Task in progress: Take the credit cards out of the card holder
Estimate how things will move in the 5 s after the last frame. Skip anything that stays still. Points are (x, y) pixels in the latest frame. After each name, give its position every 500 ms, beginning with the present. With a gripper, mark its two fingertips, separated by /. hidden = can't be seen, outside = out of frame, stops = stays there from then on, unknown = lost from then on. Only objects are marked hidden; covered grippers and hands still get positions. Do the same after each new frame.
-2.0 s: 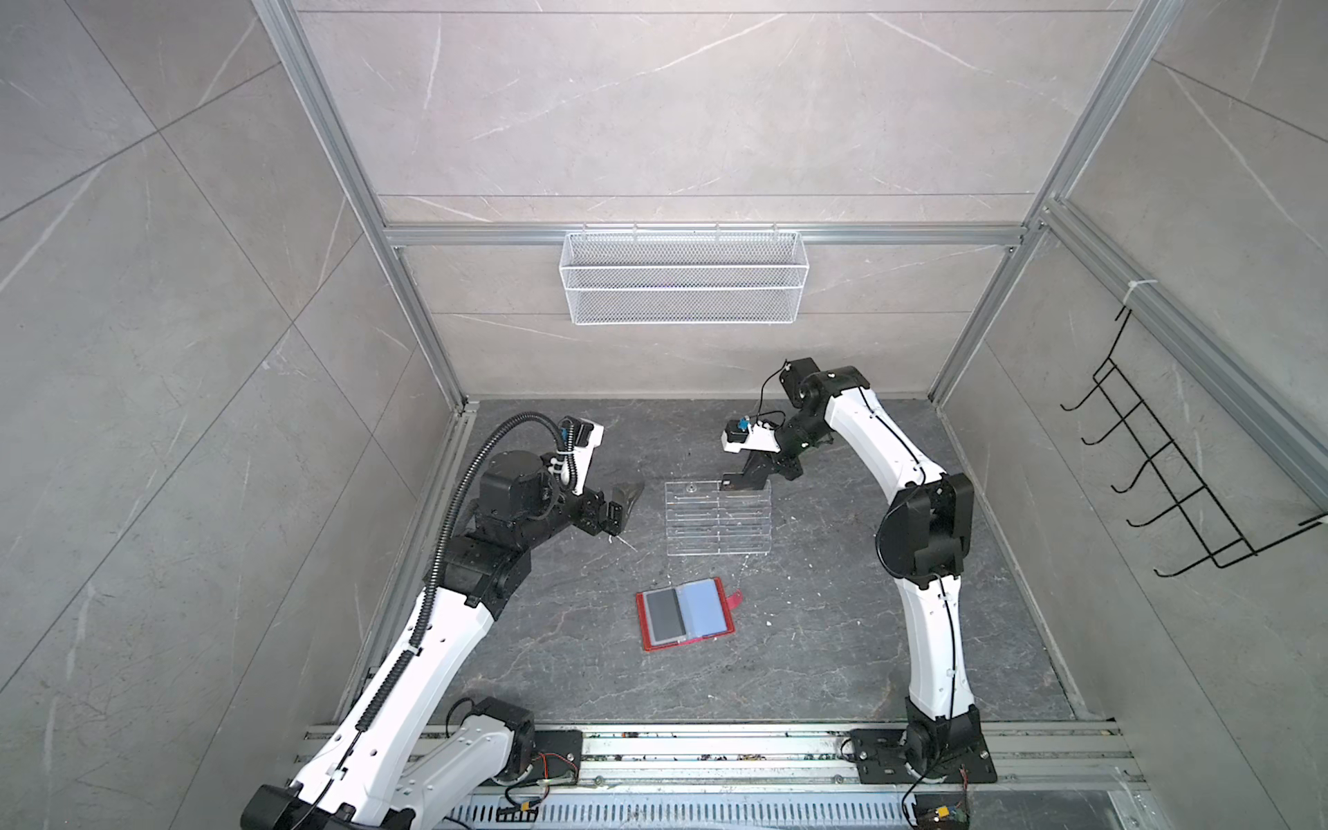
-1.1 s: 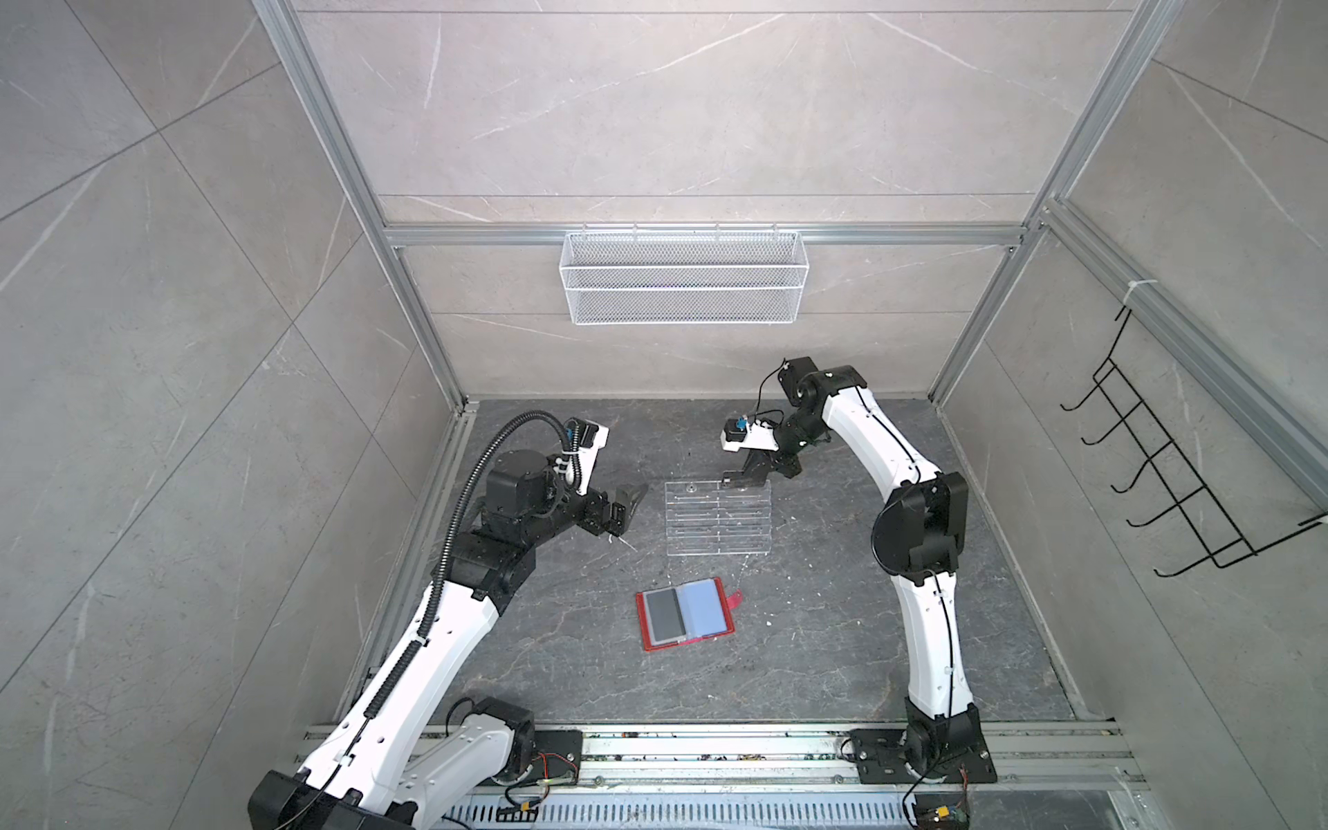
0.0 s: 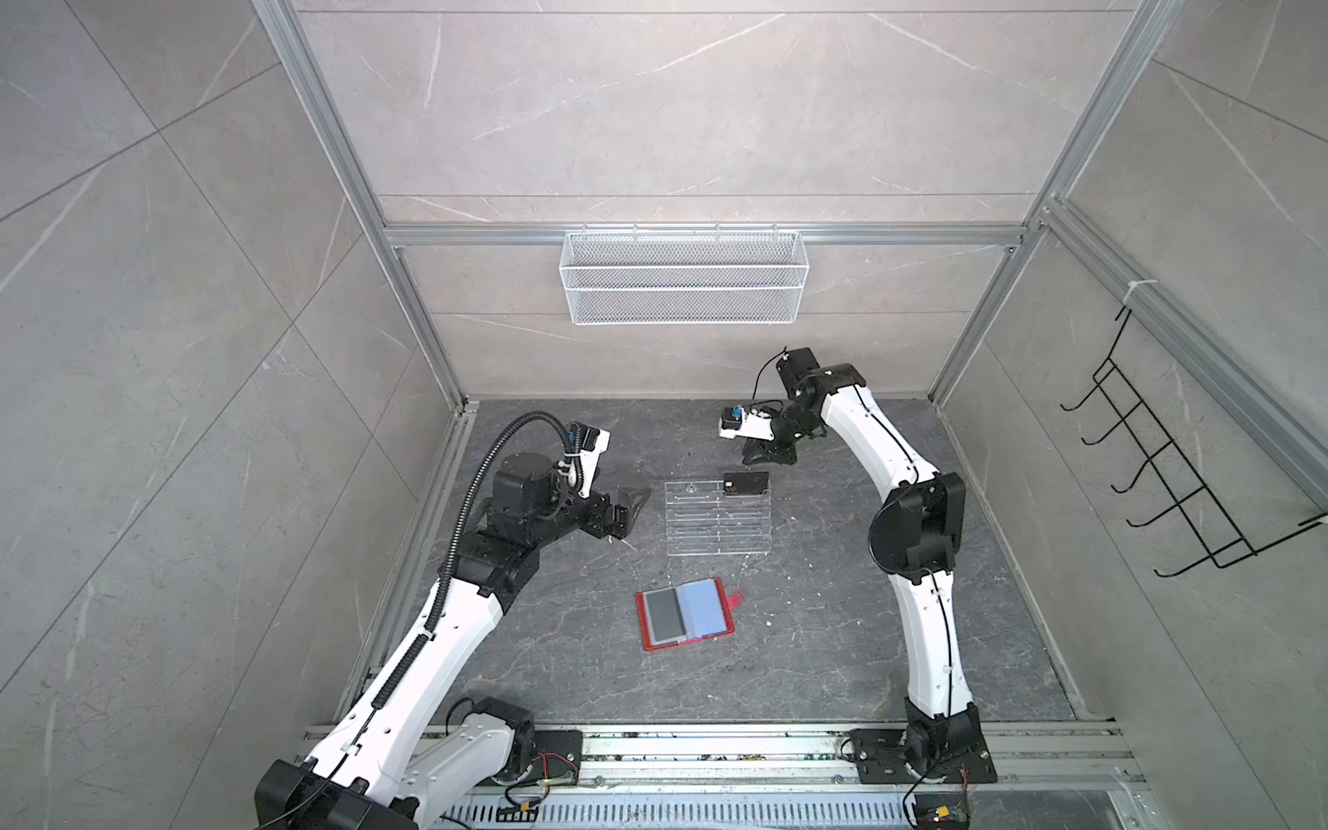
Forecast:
black credit card: (664, 614) (664, 614) (664, 614) (671, 611) (676, 608) (679, 605) (681, 603) (682, 602) (688, 602) (702, 602) (706, 602)
robot's left gripper: (601, 472)/(648, 492) (599, 558)/(640, 543) (627, 622)/(652, 595) (650, 629)/(665, 612) (664, 611)/(665, 611) (665, 606)/(666, 606) (667, 603)/(667, 602) (668, 604)/(669, 603) (668, 605)/(669, 605) (668, 607)/(668, 606) (630, 596)/(658, 583)
robot's right gripper: (746, 463)/(745, 454) (761, 419)/(779, 390) (720, 550)/(731, 541) (701, 605)/(710, 600) (705, 614)/(713, 611) (703, 614)/(711, 611) (683, 611)/(718, 599) (676, 622)/(711, 610) (683, 616)/(713, 607) (720, 597)/(751, 592) (723, 587)/(737, 585)

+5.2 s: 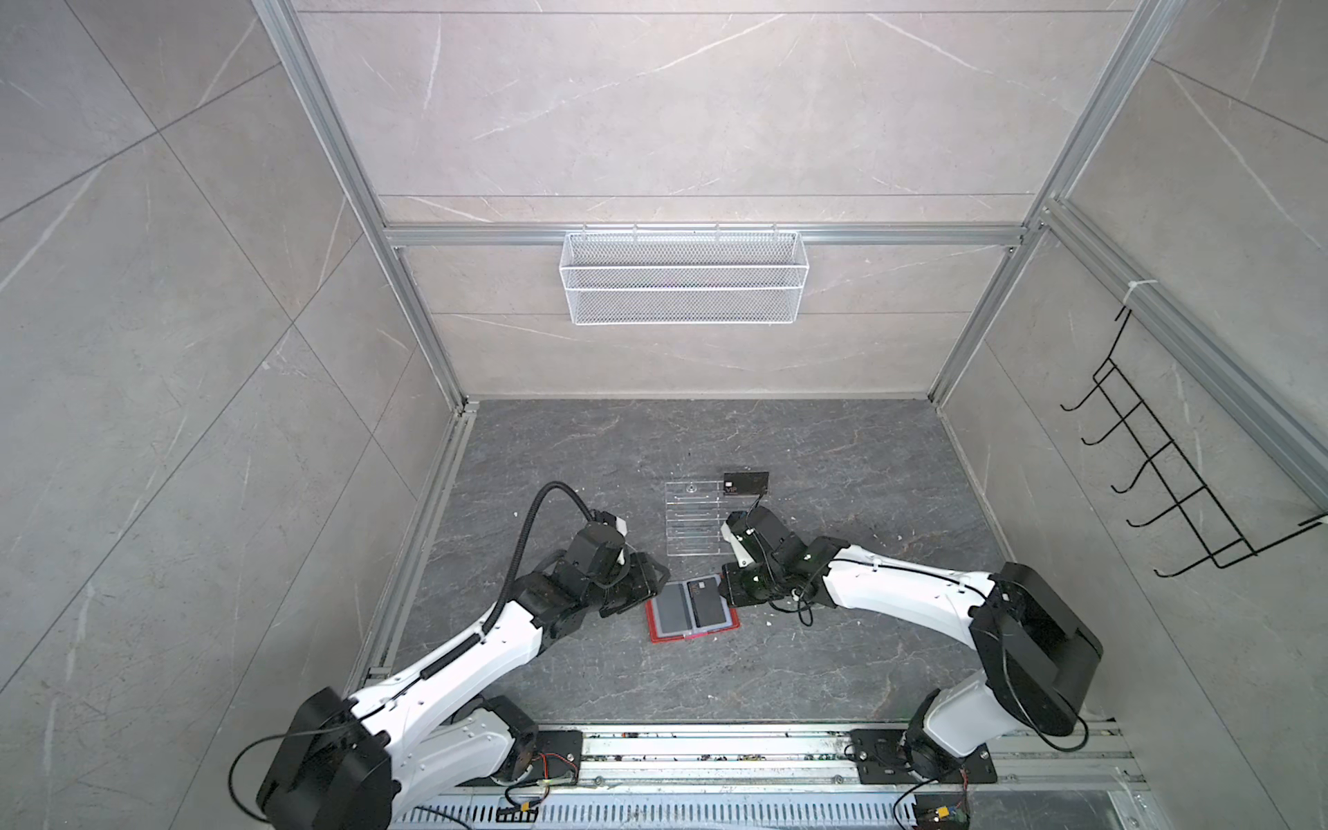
black credit card: (705, 602) (705, 602) (701, 602) (699, 602) (699, 602) (699, 602) (698, 604) (688, 596) (677, 575) (703, 527) (728, 499)
robot's left gripper: (651, 585)/(670, 575) (679, 603)/(692, 593) (684, 613)/(694, 604) (688, 609)/(692, 605) (686, 611)/(693, 603) (683, 616)/(690, 609) (690, 611)/(690, 610) (682, 611)/(683, 611) (667, 586)/(668, 586) (704, 518)/(704, 518) (712, 512)/(713, 511)
robot's right gripper: (719, 590)/(725, 589) (718, 599)/(721, 599) (714, 599)/(717, 599) (713, 601)/(716, 601) (713, 601)/(715, 601) (712, 602)/(715, 602) (712, 603)/(715, 603) (712, 604)/(714, 604) (700, 575)/(727, 574) (722, 499)/(738, 508) (723, 497)/(726, 499)

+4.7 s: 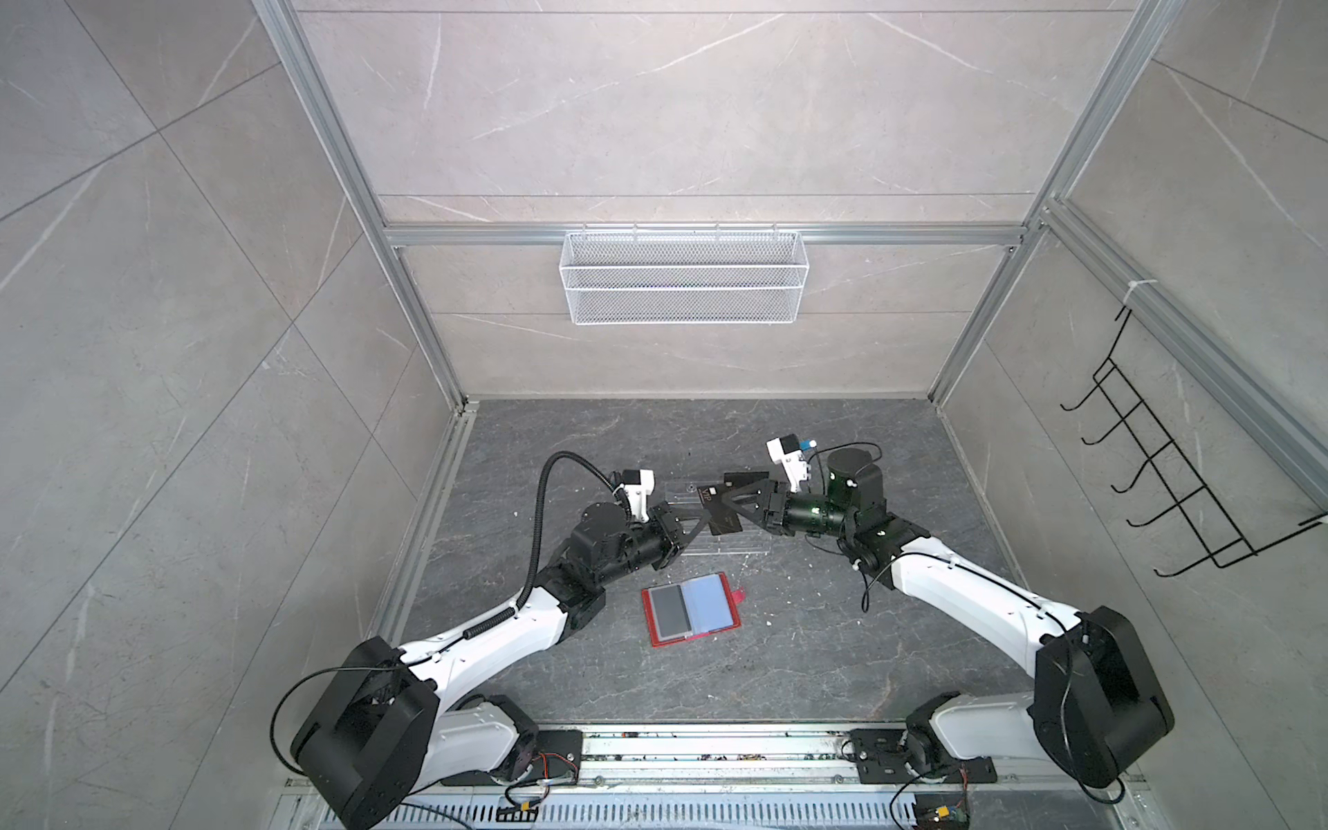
black credit card: (718, 508) (735, 492) (746, 477) (749, 469) (745, 477) stops
robot's left gripper: (710, 516)/(710, 515) (711, 516)/(714, 512) (619, 541)/(658, 528) (601, 573)/(643, 561) (600, 573)/(642, 561) (599, 573)/(640, 561) (596, 573)/(637, 561) (601, 608)/(638, 591) (628, 638)/(649, 616) (647, 627)/(660, 610) (657, 609)/(658, 608)
robot's right gripper: (722, 498)/(731, 505) (726, 497)/(727, 497) (755, 480)/(756, 479) (750, 468)/(750, 466) (745, 473)/(745, 471) (745, 480)/(745, 478) (744, 485)/(743, 471) (744, 450)/(749, 430) (733, 507)/(741, 500) (714, 595)/(718, 593) (717, 607)/(721, 606)

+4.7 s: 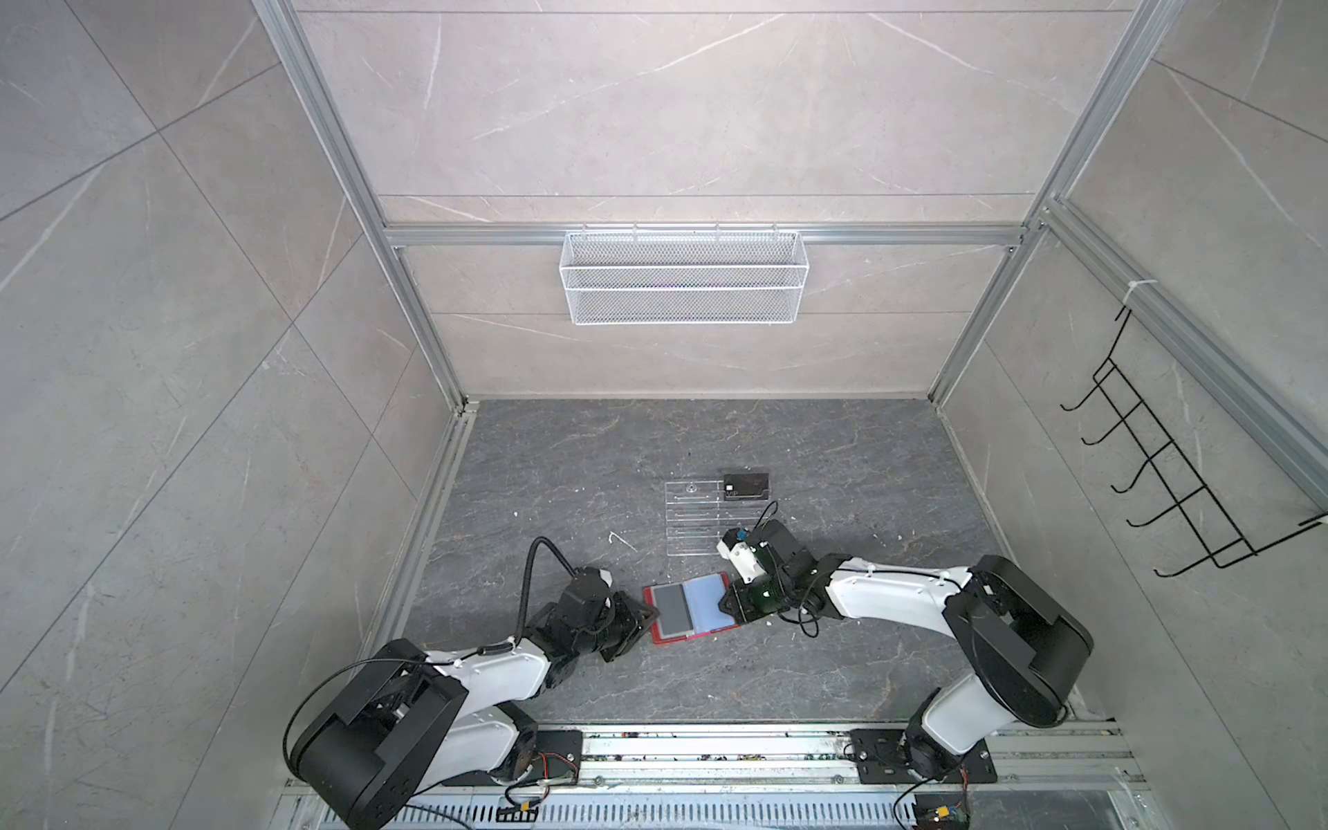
robot's right gripper: (719, 608)/(723, 606) (714, 607)/(721, 605) (673, 607)/(702, 597) (671, 623)/(702, 613) (672, 621)/(700, 612) (676, 619)/(704, 610) (676, 614)/(708, 604) (678, 621)/(710, 611) (669, 618)/(700, 609) (673, 615)/(700, 608) (678, 605)/(705, 598)

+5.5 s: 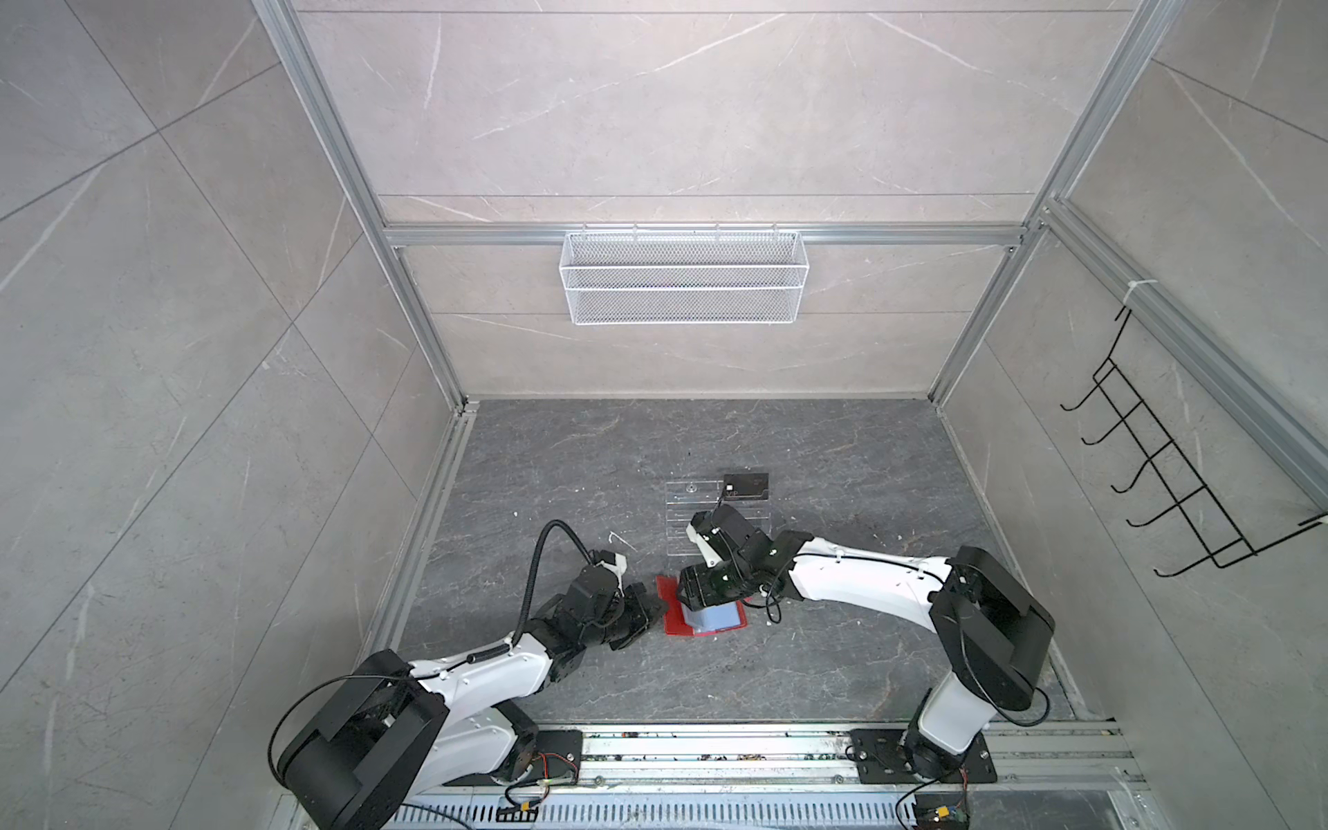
robot's left gripper: (666, 608)/(667, 607) (667, 608)/(668, 608) (668, 607)/(668, 606) (668, 606)/(669, 606) (669, 604)/(669, 604) (668, 607)/(668, 606) (628, 597)/(652, 580) (681, 596)/(693, 588) (687, 610)/(697, 601) stops
robot's right gripper: (677, 595)/(707, 587) (694, 619)/(724, 604) (705, 644)/(733, 621) (693, 632)/(721, 611) (697, 625)/(724, 605) (712, 615)/(743, 600) (722, 588)/(742, 584) (720, 592)/(724, 592) stops

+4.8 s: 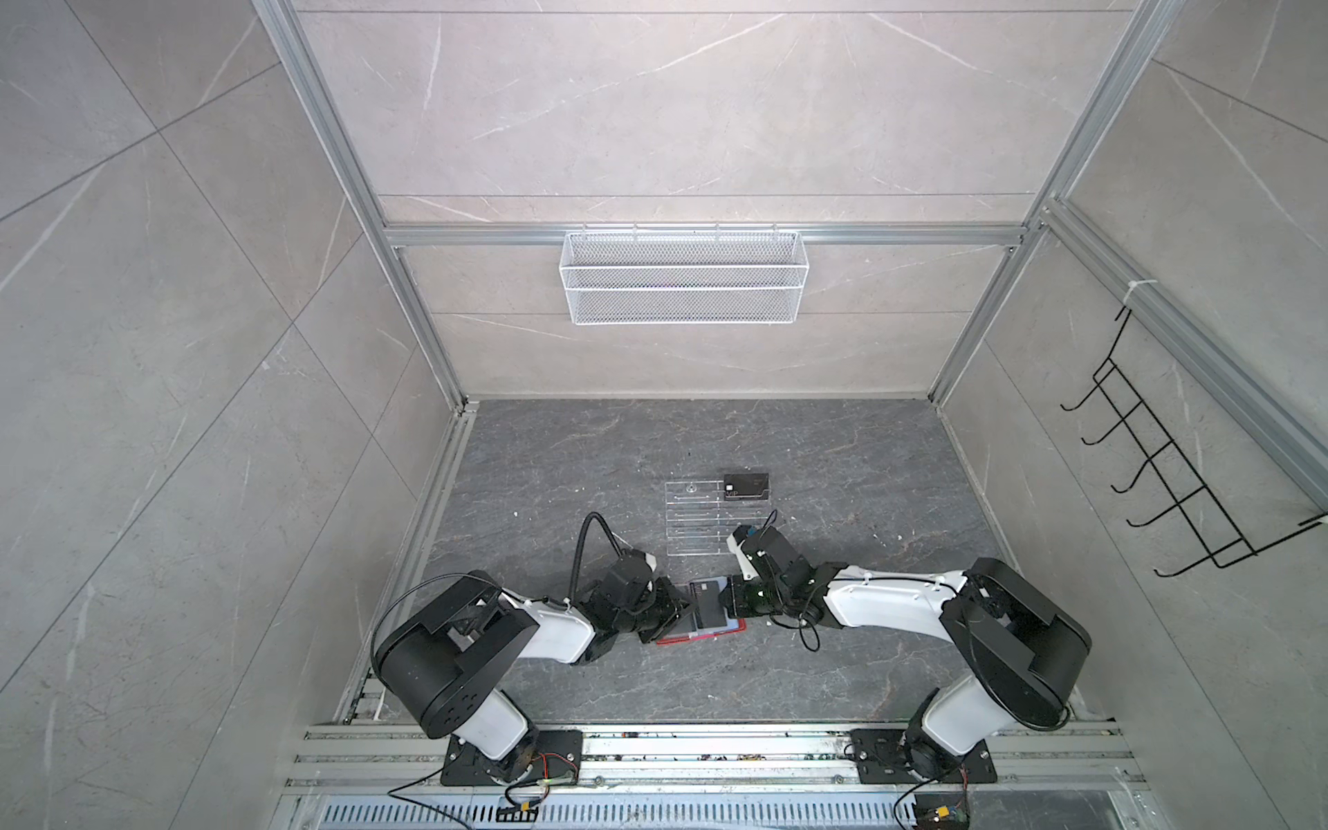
black credit card: (708, 604) (708, 604) (705, 604) (701, 605) (698, 606) (692, 600) (697, 540) (729, 490) (759, 477) (767, 487) (765, 473)
robot's left gripper: (693, 610)/(698, 605) (697, 606)/(698, 605) (696, 606)/(696, 605) (689, 608)/(689, 608) (691, 611)/(693, 609) (683, 610)/(683, 609) (663, 560)/(663, 559) (732, 474)/(733, 473) (752, 481)/(752, 480) (700, 505)/(721, 491) (602, 512)/(648, 508)
robot's right gripper: (719, 600)/(723, 599) (719, 600)/(722, 600) (716, 602)/(719, 602) (714, 603)/(716, 603) (713, 603)/(715, 603) (713, 603)/(715, 602) (713, 551)/(739, 552) (763, 477)/(775, 486) (760, 477)/(762, 480) (773, 485)/(774, 484) (775, 471)/(776, 469)

